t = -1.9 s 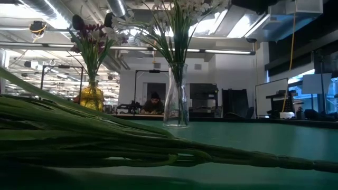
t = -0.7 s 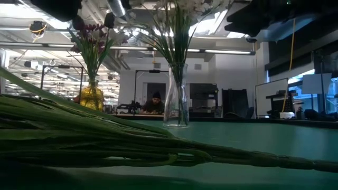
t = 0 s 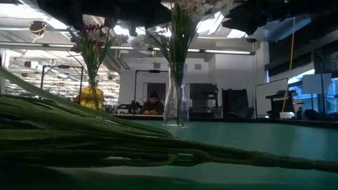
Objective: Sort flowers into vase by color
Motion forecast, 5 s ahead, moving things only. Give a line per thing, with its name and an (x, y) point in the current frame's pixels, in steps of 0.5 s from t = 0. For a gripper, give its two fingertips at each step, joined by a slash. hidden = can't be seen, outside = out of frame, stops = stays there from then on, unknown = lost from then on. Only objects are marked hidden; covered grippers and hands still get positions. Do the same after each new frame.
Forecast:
dark red flower bunch with long green leaves: (95, 136) (95, 136) (95, 136) (95, 136) (95, 136) (95, 136) (95, 136) (95, 136) (87, 131) hidden hidden
robot's left gripper: (176, 16)/(176, 16) (176, 23)/(178, 22) (161, 6)/outside outside outside (74, 35)/(78, 18) (73, 39)/(78, 22) (73, 52)/(79, 34) (74, 53)/(78, 37) outside outside
robot's right gripper: (224, 16)/(222, 25) (224, 16)/(222, 25) (224, 16)/(222, 26) outside/(227, 4) outside outside (207, 14)/(176, 54) (128, 173)/(139, 160) (131, 165)/(134, 160) (70, 20)/(72, 24) outside

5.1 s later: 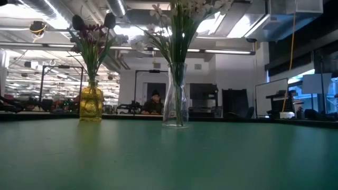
dark red flower bunch with long green leaves: hidden hidden hidden hidden hidden hidden hidden (128, 20) (114, 24) (99, 28) (92, 35)
robot's left gripper: outside outside outside outside outside outside outside outside (103, 5)/(103, 5) (102, 17)/(102, 17) (107, 32)/(107, 32)
robot's right gripper: outside outside outside outside outside outside outside outside (217, 8)/(221, 14) (214, 33)/(218, 37) (209, 36)/(213, 41)

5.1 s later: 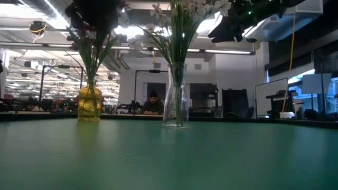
dark red flower bunch with long green leaves: (92, 37) (92, 38) (95, 47) (100, 49) stops
robot's left gripper: (108, 33)/(108, 33) (107, 38)/(107, 38) (106, 59)/(106, 59) (110, 51)/(117, 50) (104, 42)/(112, 39) (95, 48)/(102, 45) (79, 51)/(85, 49) (82, 18)/(86, 12) (83, 4)/outside outside outside
robot's right gripper: (209, 37)/(212, 41) (209, 37)/(212, 41) (209, 36)/(212, 41) (209, 36)/(212, 41) (209, 37)/(212, 41) (209, 37)/(212, 41) (209, 37)/(212, 41) (209, 32)/(211, 38) (227, 14)/(222, 24) (242, 11)/(236, 22) (260, 18)/(256, 24)

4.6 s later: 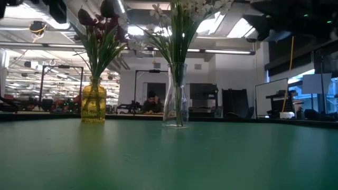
robot's left gripper: outside (97, 4)/(97, 4) (86, 18)/(86, 18) (84, 39)/(84, 39) stops
robot's right gripper: (248, 6)/(241, 17) (261, 23)/(258, 28) (260, 44)/(260, 44) (259, 58)/(259, 59) (257, 68)/(257, 68) stops

